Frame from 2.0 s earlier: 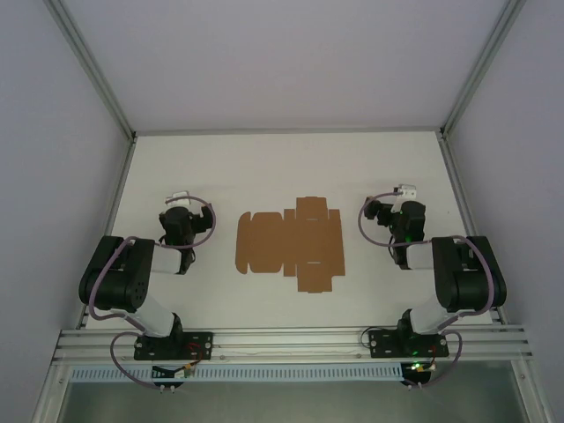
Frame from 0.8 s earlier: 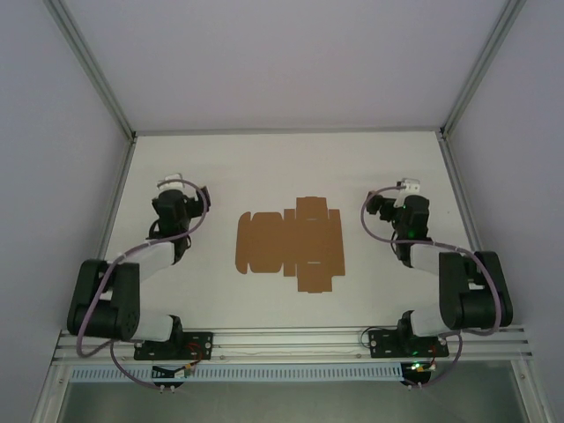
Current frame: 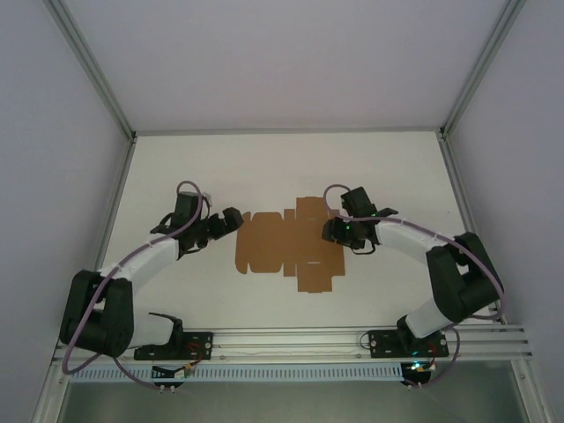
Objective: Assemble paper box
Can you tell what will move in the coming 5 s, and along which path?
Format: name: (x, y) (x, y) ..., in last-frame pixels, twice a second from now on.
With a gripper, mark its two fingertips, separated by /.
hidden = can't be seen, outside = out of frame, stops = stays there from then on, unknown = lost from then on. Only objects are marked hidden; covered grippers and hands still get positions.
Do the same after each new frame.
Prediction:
brown cardboard box blank: (292, 243) (289, 239) (295, 228) (290, 224) (292, 223) (299, 187) (309, 174) (310, 172) (304, 189) (294, 217) (291, 232)
robot's left gripper: (217, 228)/(241, 219) (234, 238)/(254, 228) (250, 231)/(264, 223) (256, 217)/(266, 215) (260, 214)/(260, 214) (269, 189)/(269, 189) (271, 181)/(271, 181) (269, 179)/(269, 180) (263, 180)/(267, 182) (209, 215)/(241, 211) (226, 189)/(255, 184)
robot's right gripper: (329, 232)/(343, 236) (330, 233)/(339, 236) (330, 230)/(339, 234) (325, 227)/(333, 231) (326, 228)/(340, 233) (349, 197)/(365, 204) (353, 197)/(361, 200) (358, 195)/(360, 196) (361, 194)/(361, 194) (341, 214)/(341, 214) (320, 197)/(320, 197)

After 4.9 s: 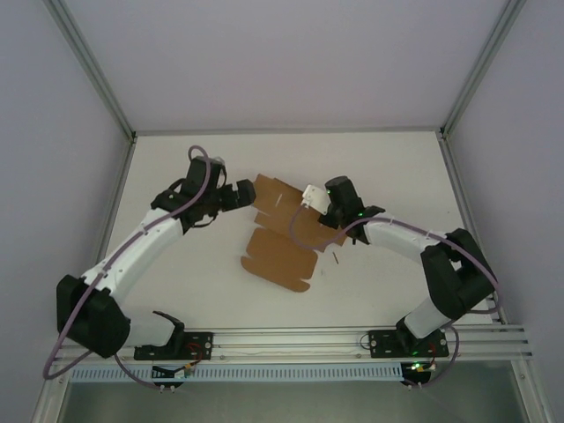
robot's left gripper: (219, 195)/(250, 190) (254, 180)/(278, 175) (265, 185)/(284, 182) (265, 190)/(283, 185) (275, 187)/(289, 180) (279, 189)/(284, 186) (280, 187)/(282, 186) (243, 200)/(267, 191) (214, 225)/(237, 216) (236, 225)/(254, 221) (254, 219)/(268, 218)
robot's right gripper: (326, 199)/(326, 199) (313, 194)/(313, 194) (313, 194)/(313, 194) (314, 192)/(314, 192) (315, 193)/(315, 193) (317, 193)/(317, 193) (317, 194)/(317, 194) (313, 192)/(313, 192) (317, 195)/(317, 195) stops

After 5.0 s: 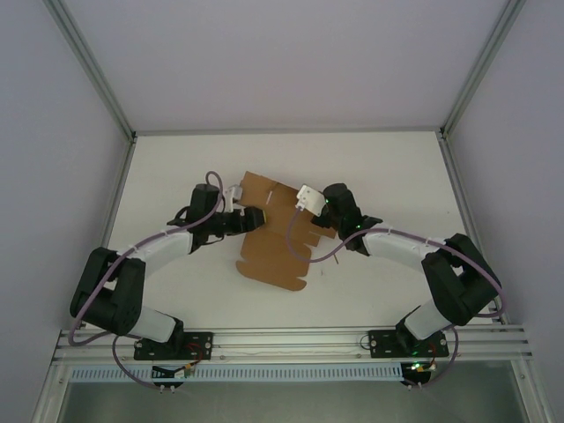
brown cardboard box blank: (282, 228) (285, 228) (287, 226) (284, 230) (279, 233) (285, 236) (286, 236) (286, 236) (291, 234) (297, 228) (290, 224)
robot's left gripper: (254, 219)/(268, 218) (265, 220)/(271, 219) (268, 217)/(268, 217) (265, 218)/(265, 218) (241, 219)/(259, 215) (219, 220)/(246, 218) (250, 198)/(267, 203) (261, 197)/(269, 201) (269, 197)/(269, 197) (267, 192)/(273, 196) (231, 182)/(262, 189)
robot's right gripper: (317, 195)/(317, 195) (317, 195)/(317, 195) (316, 195)/(316, 195) (309, 207)/(309, 207) (307, 203)/(307, 203) (311, 202)/(311, 202) (310, 200)/(310, 200) (311, 201)/(311, 201) (310, 201)/(313, 195) (312, 192)/(312, 192) (311, 192)/(311, 192)

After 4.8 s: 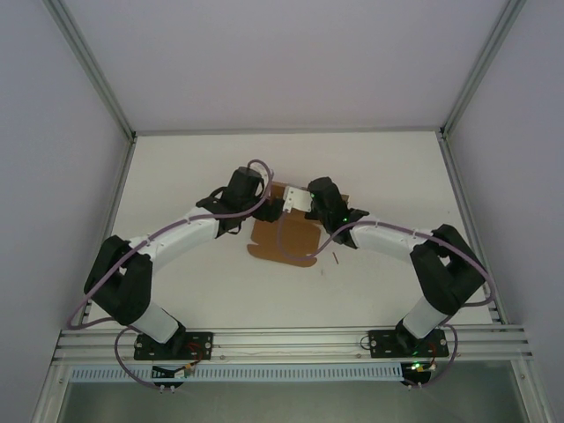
robot's left gripper: (251, 187)/(278, 201) (212, 174)/(242, 174) (236, 168)/(256, 183) (246, 179)/(255, 191) (250, 182)/(256, 192) (256, 191)/(256, 192) (259, 193)/(260, 194) (266, 198)/(268, 199) (255, 208)/(272, 211) (195, 190)/(224, 182) (241, 209)/(262, 210)

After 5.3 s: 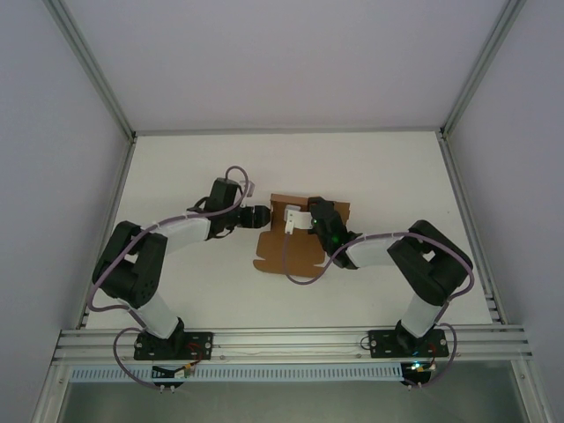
robot's left gripper: (252, 210)/(270, 214) (256, 217)/(272, 222) (261, 216)/(275, 221) (253, 221)/(268, 226) (255, 223)/(270, 229) (270, 220)/(285, 228) (275, 217)/(286, 224) (270, 215)/(284, 223) (280, 212)/(285, 215) (277, 210)/(283, 214) (264, 218)/(275, 222)
robot's right gripper: (314, 197)/(314, 197) (313, 196)/(313, 196) (313, 201)/(313, 201) (314, 207)/(314, 207) (316, 207)/(316, 207) (317, 207)/(317, 207) (318, 208)/(318, 208) (318, 210)/(318, 210) (321, 209)/(321, 209) (320, 204)/(320, 204) (314, 202)/(314, 202)

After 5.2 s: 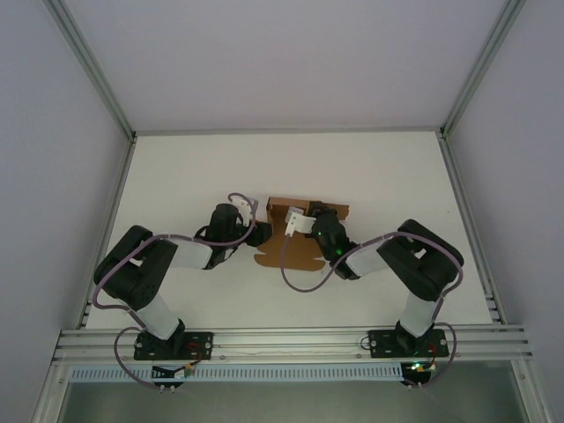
brown cardboard box blank: (295, 232) (293, 230) (292, 228) (292, 226) (289, 232) (287, 237) (285, 238) (286, 237) (287, 236) (291, 234) (292, 234)
robot's left gripper: (259, 219)/(272, 224) (262, 210)/(278, 217) (273, 205)/(282, 210) (273, 202)/(278, 204) (270, 211)/(279, 214) (266, 210)/(275, 213) (265, 205)/(274, 209) (261, 208)/(272, 213) (266, 212)/(277, 217) (272, 205)/(277, 206) (270, 206)/(279, 209)
robot's right gripper: (313, 202)/(313, 202) (310, 203)/(310, 203) (310, 199)/(310, 199) (312, 197)/(312, 197) (309, 197)/(309, 197) (306, 214)/(306, 214) (306, 204)/(306, 204) (303, 200)/(303, 200) (304, 201)/(304, 201) (311, 202)/(311, 202) (311, 204)/(311, 204)

